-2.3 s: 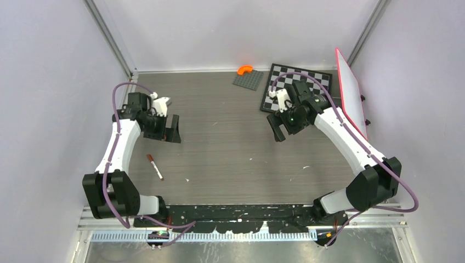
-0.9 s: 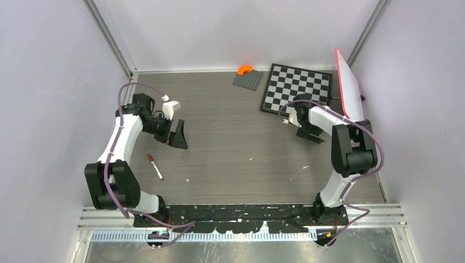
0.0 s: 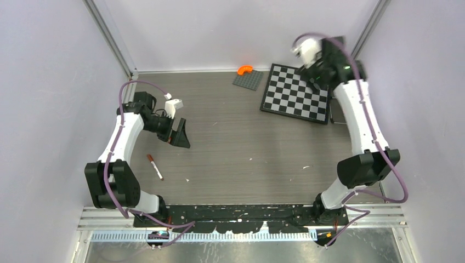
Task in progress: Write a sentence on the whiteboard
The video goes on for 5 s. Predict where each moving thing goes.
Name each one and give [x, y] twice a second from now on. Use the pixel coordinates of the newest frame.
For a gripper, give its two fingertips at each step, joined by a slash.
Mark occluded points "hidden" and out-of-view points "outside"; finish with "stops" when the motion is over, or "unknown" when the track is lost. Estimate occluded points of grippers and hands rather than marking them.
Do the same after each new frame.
red-framed whiteboard: hidden [351, 94] [351, 94] [350, 94] [347, 94] [344, 94] [342, 96] [340, 101] [339, 106] [338, 110] [340, 115]
robot's left gripper: [178, 140]/[190, 145] [179, 137]/[191, 143] [179, 135]/[191, 141] [180, 136]/[193, 142] stops
robot's right gripper: [313, 85]/[327, 74] [370, 94]/[381, 91] [371, 119]/[378, 114] [366, 127]/[370, 120] [369, 124]/[372, 116] [367, 123]/[368, 118] [364, 126]/[365, 123] [352, 139]/[352, 136] [347, 145]/[348, 142] [334, 160]/[338, 152] [336, 169]/[342, 162]

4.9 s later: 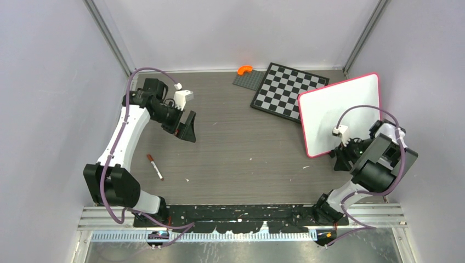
red-framed whiteboard: [340, 115] [340, 115] [340, 115] [341, 115] [340, 120] [327, 130] [303, 127] [282, 122] [258, 116] [252, 114] [251, 114]
robot's left gripper: [182, 132]/[196, 140] [183, 131]/[197, 139] [183, 132]/[197, 140] [183, 132]/[197, 141] [183, 134]/[197, 143] [183, 135]/[197, 144] [179, 134]/[194, 142] [172, 130]/[188, 135] [168, 129]/[185, 133] [163, 124]/[180, 126] [164, 125]/[180, 125]
robot's right gripper: [335, 169]/[340, 161] [332, 167]/[344, 162] [329, 159]/[343, 157] [329, 154]/[335, 153] [331, 159]/[333, 159] [323, 171]/[325, 170] [307, 169]/[309, 167] [288, 163]/[289, 162] [259, 156]/[261, 154] [238, 163]/[246, 155] [266, 153]/[275, 147]

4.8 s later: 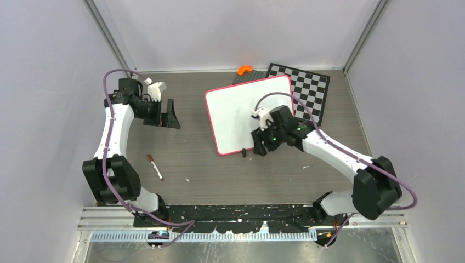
red-framed whiteboard: [251, 114] [251, 114] [250, 115] [247, 119] [244, 125] stops
white marker: [155, 168] [155, 168] [155, 168] [155, 168] [155, 168] [155, 168] [155, 168] [155, 168] [154, 158] [164, 128] [185, 96]
red-brown marker cap: [150, 158] [150, 158] [150, 158] [150, 158] [150, 158] [150, 158] [150, 158] [152, 157] [157, 147] [164, 115] [178, 82]
robot's left gripper: [164, 125]/[180, 126] [161, 122]/[179, 122] [159, 121]/[177, 121] [158, 124]/[176, 125] [155, 126]/[173, 129] [140, 144]/[155, 149] [144, 161]/[159, 162] [148, 163]/[156, 164] [160, 156]/[160, 156] [154, 113]/[155, 113] [180, 86]/[180, 86]
robot's right gripper: [255, 152]/[264, 145] [272, 154]/[281, 149] [272, 147]/[277, 145] [275, 147]/[276, 147] [273, 151]/[276, 150] [270, 155]/[282, 148] [270, 157]/[281, 149] [270, 156]/[281, 148] [269, 145]/[281, 136] [260, 131]/[274, 123] [230, 108]/[240, 105]

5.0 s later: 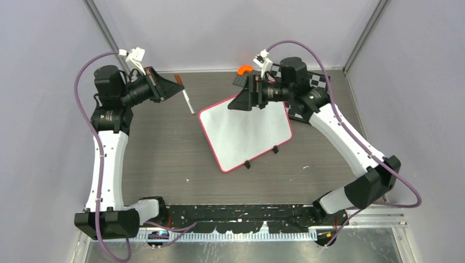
white marker: [186, 95] [195, 90] [200, 96] [225, 126] [233, 142] [237, 143] [236, 125] [238, 110] [238, 112] [239, 117] [239, 118]
red-brown marker cap: [179, 81] [187, 80] [191, 86] [212, 119] [221, 137] [224, 140] [223, 124] [223, 111] [224, 113] [225, 117] [225, 118]
robot's left gripper: [181, 85]/[182, 85] [191, 83]/[191, 83] [191, 89]/[194, 86] [204, 107]/[209, 115] [223, 134]/[224, 140] [227, 141]/[227, 142] [225, 119]/[225, 119] [226, 110]/[226, 110] [226, 112]/[226, 112] [228, 118]/[227, 118] [228, 117]/[228, 117]
robot's right gripper: [228, 107]/[238, 104] [200, 108]/[208, 107] [208, 112]/[209, 112] [238, 144]/[238, 143] [247, 156]/[247, 155] [251, 160]/[251, 155] [247, 118]/[251, 116] [239, 109]/[240, 110] [239, 117]/[239, 117] stops

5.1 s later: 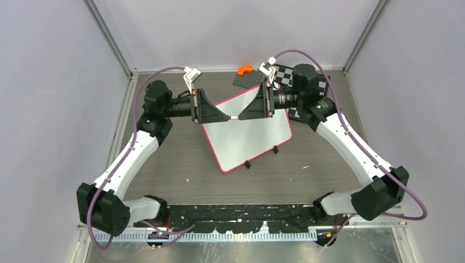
white marker: [239, 118] [238, 116] [238, 113] [237, 112] [238, 107] [261, 110] [266, 122] [264, 123] stops
red-brown marker cap: [225, 118] [225, 116] [224, 114] [223, 113] [211, 107] hidden hidden hidden hidden hidden [164, 151]
robot's left gripper: [228, 117]/[228, 117] [226, 115]/[226, 115] [226, 113]/[226, 113] [226, 112]/[226, 112] [210, 104]/[211, 104] [158, 98]/[160, 98] [152, 151]/[154, 151] [159, 160]/[161, 161] [162, 161]/[165, 163] [160, 159]/[172, 167] [171, 113]/[185, 121]
robot's right gripper: [238, 118]/[239, 118] [238, 117]/[239, 117] [236, 114]/[237, 115] [235, 114]/[236, 114] [243, 107]/[243, 108] [263, 116]/[264, 115] [267, 124]/[268, 124] [262, 128]/[263, 128] stops

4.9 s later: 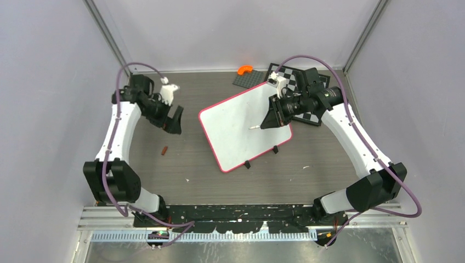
red-framed whiteboard: [246, 126] [246, 126] [247, 127] [257, 139] [260, 143] stops
white marker: [263, 126] [263, 126] [263, 126] [263, 132] [257, 140] [246, 139] [242, 138] [239, 135] [234, 132] [233, 130] [234, 136]
robot's left gripper: [166, 123]/[181, 132] [200, 106]/[207, 107] [220, 116]/[221, 116] [230, 128]/[230, 128] [227, 132]/[230, 134] [214, 131]/[217, 133] stops
robot's right gripper: [261, 127]/[262, 126] [262, 127]/[263, 126] [262, 127]/[263, 126] [262, 134]/[263, 133] [256, 142]/[257, 140] [241, 142]/[242, 140] [240, 140]/[241, 138] [237, 137]/[238, 136] [232, 132]/[233, 131] [230, 129]/[231, 127] [232, 136]/[233, 134]

